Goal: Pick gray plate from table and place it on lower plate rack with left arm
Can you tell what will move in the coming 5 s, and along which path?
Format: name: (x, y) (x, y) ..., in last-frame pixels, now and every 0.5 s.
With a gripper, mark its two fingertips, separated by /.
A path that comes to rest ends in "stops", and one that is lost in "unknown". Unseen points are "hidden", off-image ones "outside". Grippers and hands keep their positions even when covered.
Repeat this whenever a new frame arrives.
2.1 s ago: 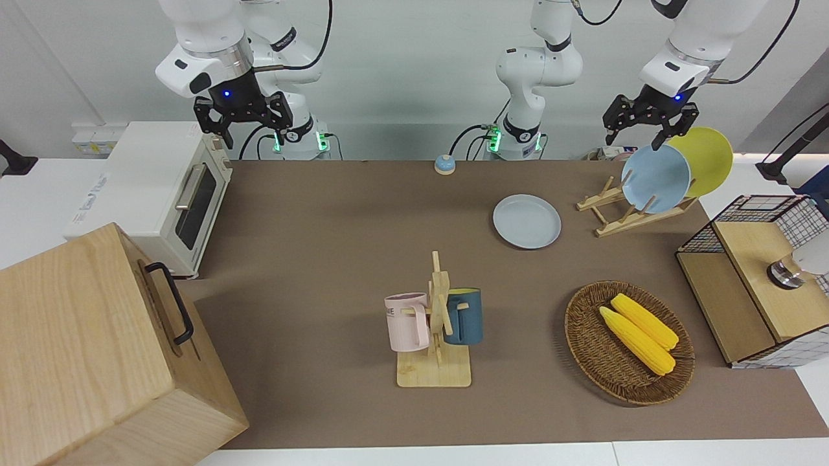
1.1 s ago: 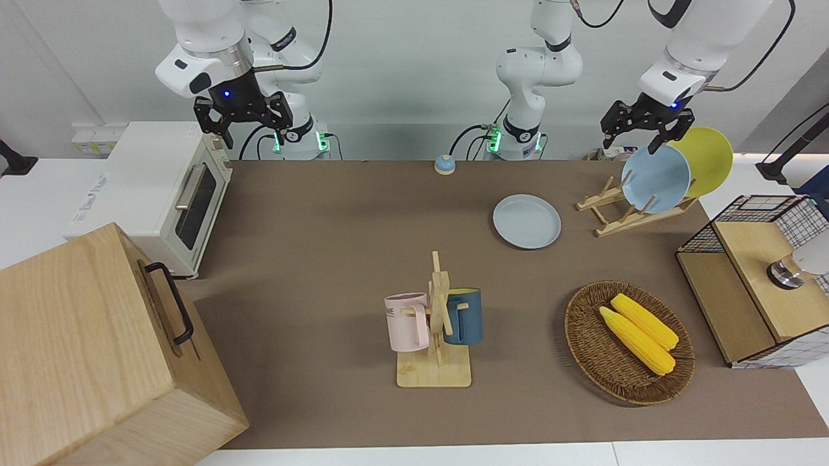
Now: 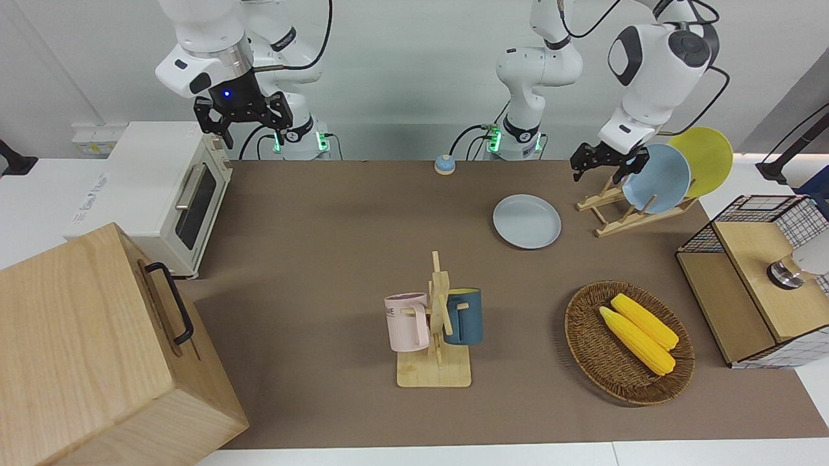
gray plate: (527, 221) (527, 221) (527, 221) (527, 221) (527, 221) (526, 221) (520, 220) (519, 219) (519, 213) (522, 206) (525, 197)
robot's left gripper: (576, 180)/(612, 182) (556, 194)/(590, 196) (543, 205)/(574, 206) (540, 210)/(571, 211) (537, 217)/(567, 218) (534, 219)/(563, 221) (543, 223)/(554, 223) (546, 223)/(551, 223) (549, 216)/(551, 216) (554, 205)/(555, 205) (557, 195)/(558, 195)

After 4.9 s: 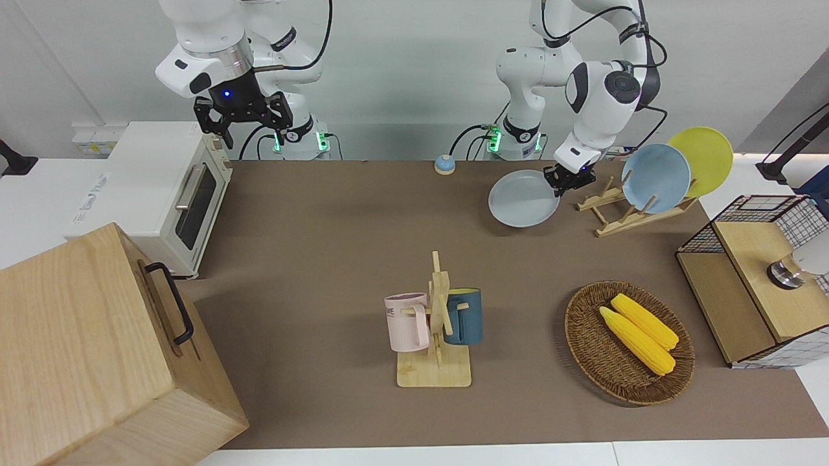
gray plate: (525, 198) (528, 192) (554, 157) (570, 153) (591, 152) (612, 151) (627, 151) (630, 158) (633, 172) (630, 179) (619, 191)
robot's left gripper: (556, 197)/(558, 197) (567, 178)/(568, 178) (588, 153)/(589, 153) (610, 139)/(612, 139) (644, 123)/(645, 123) (650, 118)/(652, 117) (657, 118)/(658, 117) (653, 126)/(654, 125) (653, 136)/(654, 135) (644, 149)/(644, 148) (632, 161)/(633, 160)

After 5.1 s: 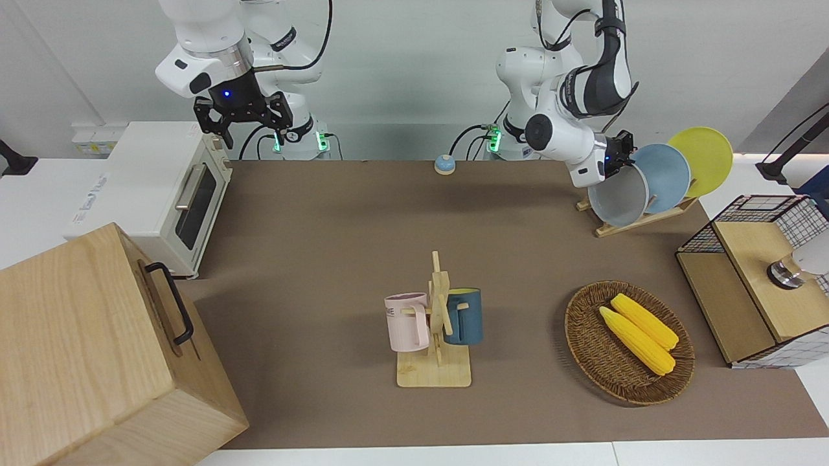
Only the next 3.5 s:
robot's left gripper: (631, 162)/(631, 161) (628, 165)/(630, 162) (621, 176)/(638, 150) (614, 181)/(635, 149) (601, 174)/(630, 145) (576, 153)/(613, 134) (556, 125)/(598, 120) (560, 120)/(602, 118)

